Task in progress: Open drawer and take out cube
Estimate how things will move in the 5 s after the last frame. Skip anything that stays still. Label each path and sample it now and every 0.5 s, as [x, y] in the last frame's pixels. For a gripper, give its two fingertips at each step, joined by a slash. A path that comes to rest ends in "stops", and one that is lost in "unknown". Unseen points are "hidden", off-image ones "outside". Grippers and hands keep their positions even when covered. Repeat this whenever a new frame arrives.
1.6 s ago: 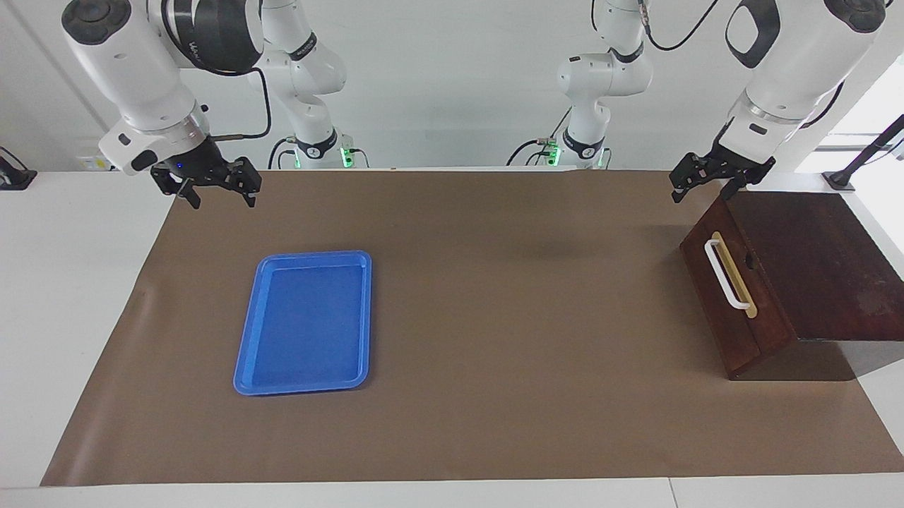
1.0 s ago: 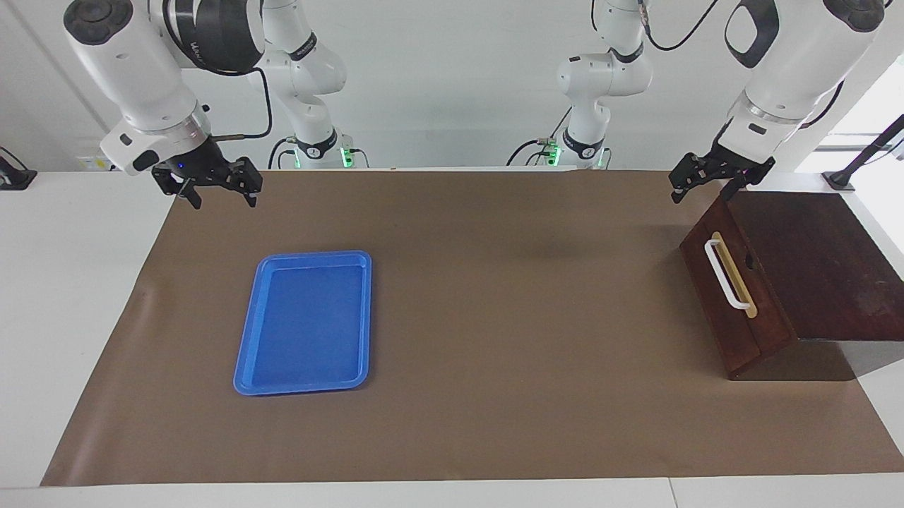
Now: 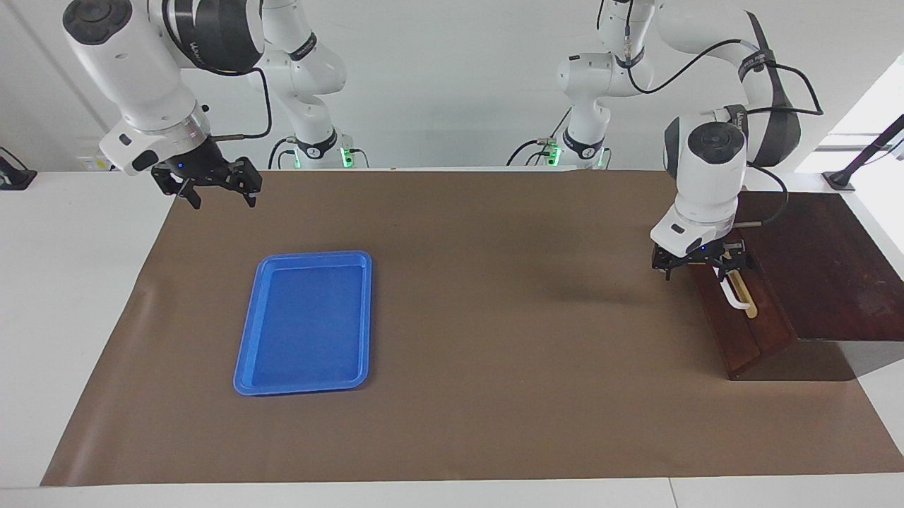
wooden drawer with white handle: [788, 281] [788, 281] [788, 281] [766, 281] [727, 281] [713, 281] stops
yellow cube: hidden hidden hidden hidden [698, 264] [691, 265] [688, 265] [687, 265] [687, 265] [687, 265] [673, 253]
robot's left gripper: [671, 276]/[720, 277] [682, 279]/[731, 283] [692, 279]/[741, 281] [663, 285]/[708, 285] [616, 286]/[659, 284] [602, 283]/[644, 281] [625, 272]/[666, 259] [709, 271]/[719, 239] [726, 277]/[707, 243] [703, 281]/[684, 249] [710, 273]/[697, 253]
robot's right gripper: [200, 205]/[251, 203] [200, 205]/[251, 203] [200, 203]/[251, 201] [227, 212]/[276, 199] [243, 214]/[290, 198] [253, 219]/[295, 193] [265, 225]/[297, 191] [278, 227]/[304, 191] [331, 226]/[343, 188] [384, 229]/[385, 192] [431, 226]/[425, 193]

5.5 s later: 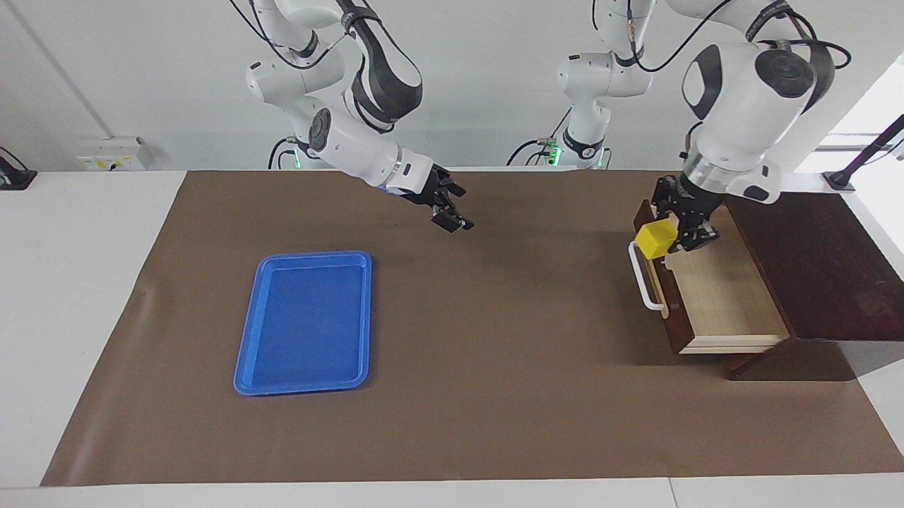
wooden drawer with white handle: [710, 281] [710, 281] [710, 281] [710, 281] [710, 281] [710, 281] [710, 281] [710, 281] [710, 281] [717, 281] [754, 281]
yellow cube: [655, 238] [551, 219] [518, 208] [514, 206] [513, 204] [514, 203] [514, 203] [503, 211] [438, 243] [351, 278] [307, 308]
robot's left gripper: [675, 250]/[660, 229] [563, 230]/[553, 211] [534, 218]/[524, 200] [528, 216]/[519, 199] [527, 216]/[518, 199] [528, 217]/[518, 200] [532, 219]/[519, 196] [586, 233]/[564, 203] [630, 273]/[614, 241] [669, 283]/[652, 249] [726, 281]/[704, 248]
robot's right gripper: [471, 226]/[463, 196] [494, 220]/[486, 191] [511, 230]/[501, 200] [520, 232]/[507, 202] [521, 227]/[507, 198] [520, 222]/[512, 204] [521, 221]/[513, 204] [518, 224]/[510, 206] [435, 264]/[433, 242] [335, 302]/[339, 279] [306, 330]/[311, 309]

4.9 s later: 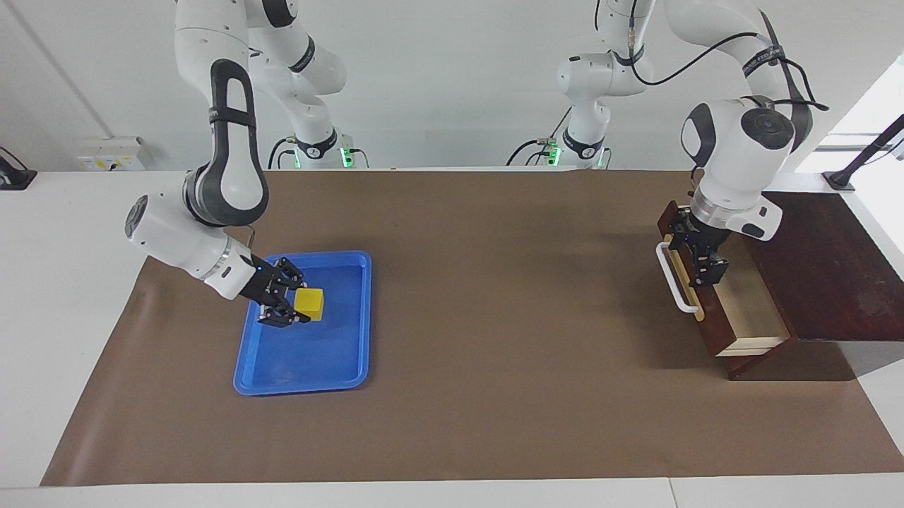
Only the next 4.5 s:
wooden drawer with white handle: [742, 281] [786, 281] stops
yellow cube: [308, 303] [302, 319] [295, 324] stops
robot's left gripper: [711, 283]/[690, 249] [749, 278]/[726, 245] [762, 256]/[751, 220] [701, 225]/[728, 200] [676, 208]/[716, 194] [668, 199]/[711, 192] stops
robot's right gripper: [307, 326]/[312, 304] [303, 336]/[307, 315] [292, 343]/[296, 322] [291, 346]/[297, 320] [290, 347]/[298, 311] [273, 330]/[291, 291] [236, 280]/[268, 240] [196, 209]/[245, 184] [186, 165]/[238, 160] [180, 187]/[233, 184]

